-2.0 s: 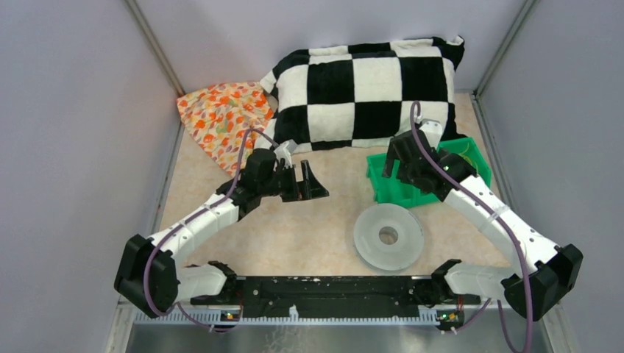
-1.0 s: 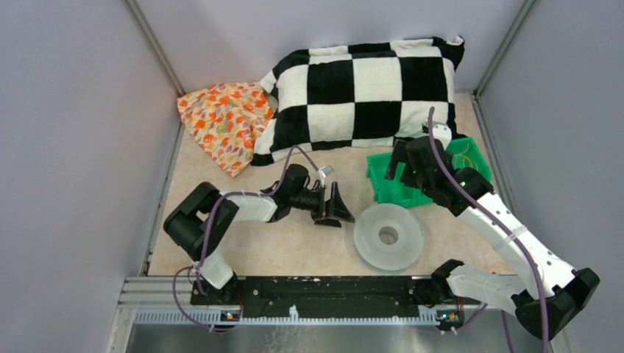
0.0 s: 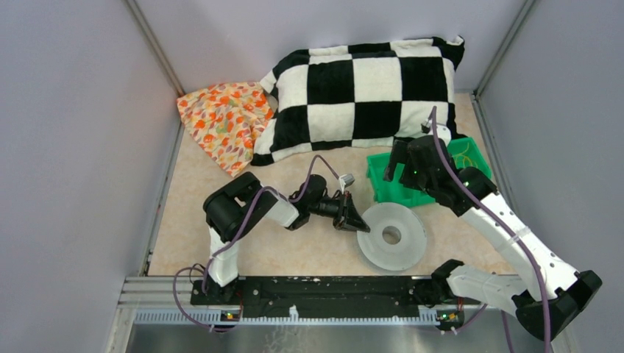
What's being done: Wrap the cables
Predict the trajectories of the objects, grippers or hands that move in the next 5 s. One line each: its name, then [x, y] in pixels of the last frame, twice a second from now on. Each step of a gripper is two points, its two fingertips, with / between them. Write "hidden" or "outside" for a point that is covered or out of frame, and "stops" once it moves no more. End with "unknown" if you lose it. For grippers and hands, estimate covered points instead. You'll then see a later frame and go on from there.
grey plastic spool: [392, 235] [367, 215] [338, 187] [334, 148] [342, 145] [338, 166] [336, 164] [318, 151] [326, 155] [328, 160] [332, 163]
robot's left gripper: [370, 231]/[370, 231] [355, 205]/[355, 205] [327, 184]/[327, 184] [330, 162]/[330, 162] [330, 158]/[330, 158] [323, 174]/[323, 174] [323, 172]/[323, 172] [315, 158]/[315, 158] [329, 161]/[329, 161] [335, 165]/[341, 166] [340, 162]/[349, 163]
robot's right gripper: [387, 169]/[418, 176] [394, 151]/[426, 159] [397, 145]/[429, 153] [398, 150]/[430, 159] [404, 152]/[436, 162] [401, 160]/[433, 169] [397, 167]/[429, 175] [400, 168]/[432, 175] [383, 176]/[413, 181] [368, 186]/[394, 191] [354, 193]/[379, 198]

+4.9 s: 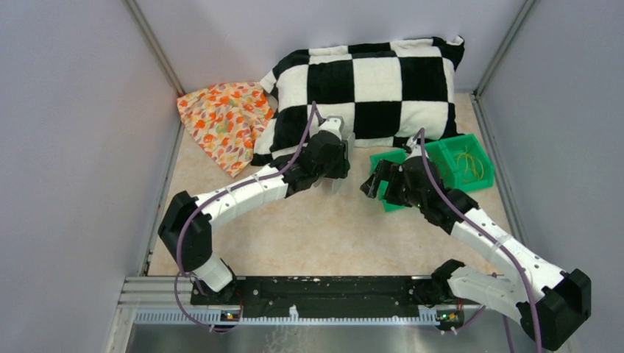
grey plastic spool: [332, 162] [331, 168] [329, 175] [327, 180] [325, 183] [326, 186] [327, 190] stops
robot's left gripper: [339, 165]/[349, 167] [318, 144]/[337, 146] [306, 163]/[328, 167] [317, 167]/[317, 167] [315, 166]/[315, 166] [315, 170]/[315, 170] [318, 175]/[318, 175] stops
robot's right gripper: [362, 187]/[387, 192] [350, 194]/[374, 199] [350, 194]/[374, 200] [373, 167]/[401, 174] [447, 160]/[456, 163] [446, 166]/[458, 171] [438, 187]/[449, 193] [435, 185]/[443, 190] [433, 181]/[441, 186] [434, 177]/[441, 182] [432, 175]/[439, 181]

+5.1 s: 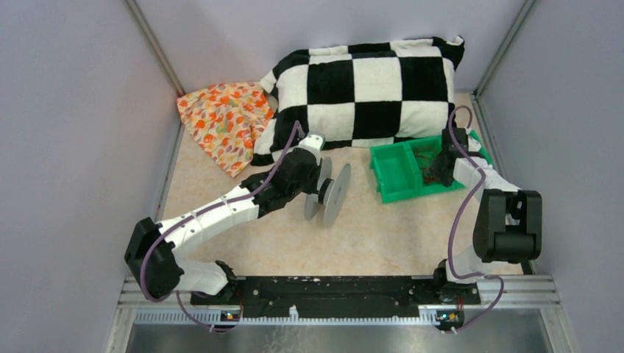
grey plastic spool: [328, 191] [329, 190] [334, 189] [334, 189] [334, 189] [334, 189] [334, 189] [335, 187] [342, 185] [345, 190] [347, 191]
thin red cable: [429, 166] [432, 155] [438, 128] [443, 112] [440, 94] [444, 78] [442, 74] [426, 82] [377, 155] [371, 182] [369, 195]
robot's left gripper: [317, 177]/[317, 177] [318, 177]/[318, 177] [324, 175]/[324, 175] [324, 175]/[324, 175] [322, 175]/[322, 175] [322, 175]/[322, 175] [322, 175]/[322, 175] [321, 174]/[321, 174] [329, 172]/[329, 172] [338, 174]/[338, 174] [338, 177]/[338, 177]
robot's right gripper: [431, 176]/[438, 181] [442, 156]/[442, 157] [462, 82]/[462, 82] [469, 46]/[469, 46] [483, 6]/[483, 6] outside outside outside [371, 128]/[371, 128] [358, 159]/[358, 159] [350, 176]/[350, 176]

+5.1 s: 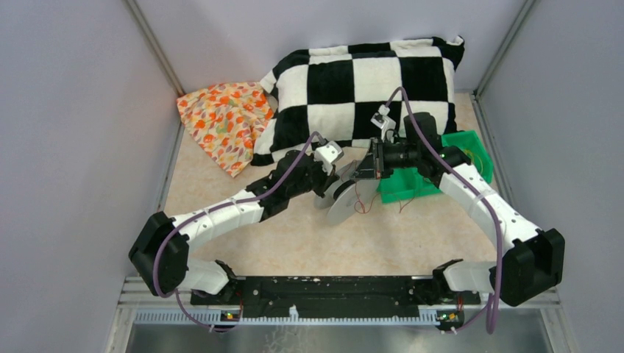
grey plastic spool: [347, 191] [347, 191] [348, 191] [353, 192] [354, 192] [354, 192] [353, 193] [351, 194] [351, 196] [339, 183] [317, 155]
thin red cable: [369, 197] [369, 198] [370, 199] [369, 199] [368, 201] [367, 201] [367, 201] [367, 202] [367, 202] [365, 191] [350, 171]
robot's left gripper: [338, 177]/[338, 177] [338, 177]/[338, 177] [336, 178]/[337, 179] [330, 183]/[336, 187] [328, 181]/[337, 188] [328, 182]/[342, 194] [328, 180]/[341, 191] [333, 182]/[342, 190] [335, 186]/[335, 186] [326, 181]/[326, 181] [298, 138]/[298, 138]
robot's right gripper: [350, 177]/[350, 177] [348, 176]/[349, 176] [343, 177]/[343, 177] [342, 176]/[342, 176] [341, 182]/[342, 182] [340, 183]/[340, 183] [338, 185]/[338, 185] [338, 186]/[338, 186] [336, 185]/[338, 186] [350, 174]/[368, 173] [382, 172]/[406, 170]

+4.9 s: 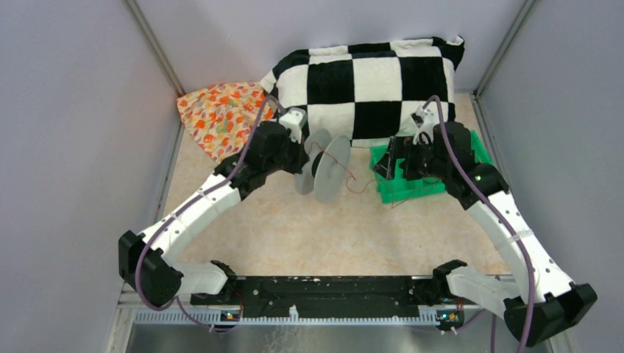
grey plastic spool: [323, 165] [304, 130] [308, 129] [306, 131] [303, 184] [295, 160] [285, 125] [273, 103] [265, 104] [274, 110] [300, 134]
thin red cable: [355, 179] [338, 149] [338, 145] [338, 142] [351, 138] [339, 141] [324, 145] [312, 146] [311, 144] [308, 153] [314, 158]
robot's left gripper: [308, 159]/[308, 159] [284, 124]/[284, 124] [290, 122]/[290, 122] [287, 122]/[287, 122] [288, 171]/[288, 171] [289, 165]/[289, 165] [270, 106]/[270, 106] [256, 111]/[256, 111] [247, 111]/[247, 111] [258, 114]/[258, 114] [287, 132]/[287, 132]
robot's right gripper: [374, 167]/[399, 164] [380, 175]/[403, 172] [364, 168]/[384, 159] [374, 161]/[374, 161] [403, 110]/[403, 110] [393, 136]/[393, 136] [373, 171]/[373, 171] [369, 195]/[369, 195] [373, 206]/[373, 205] [359, 195]/[359, 195] [332, 170]/[332, 170]

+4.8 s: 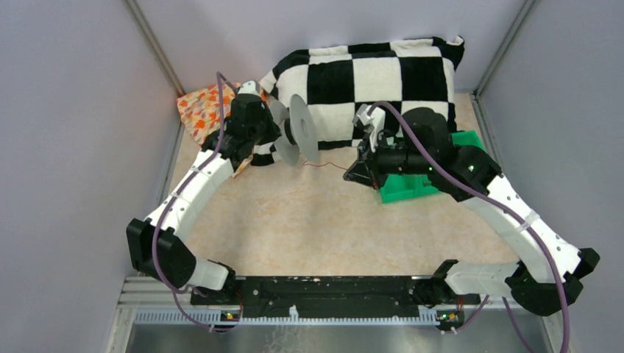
grey plastic spool: [294, 131] [312, 140] [325, 156] [335, 170] [341, 175] [342, 168] [344, 143] [343, 131] [333, 117] [320, 104] [311, 98]
thin red cable: [312, 161] [318, 152] [324, 147] [335, 144] [352, 143] hidden hidden hidden hidden [350, 129] [344, 127]
robot's left gripper: [278, 129]/[278, 129] [297, 136]/[297, 136] [308, 146]/[308, 146] [319, 155]/[319, 155] [322, 164]/[322, 164] [320, 156]/[320, 156] [318, 134]/[318, 134] [316, 127]/[316, 127] [304, 106]/[304, 106] [292, 103]/[292, 103] [285, 99]/[285, 99]
robot's right gripper: [344, 176]/[344, 176] [321, 163]/[321, 163] [331, 131]/[331, 131] [337, 127]/[337, 127] [368, 123]/[368, 123] [378, 140]/[378, 140] [370, 165]/[370, 165] [360, 166]/[361, 165] [356, 166]/[363, 163] [356, 169]/[364, 165] [357, 179]/[365, 177]

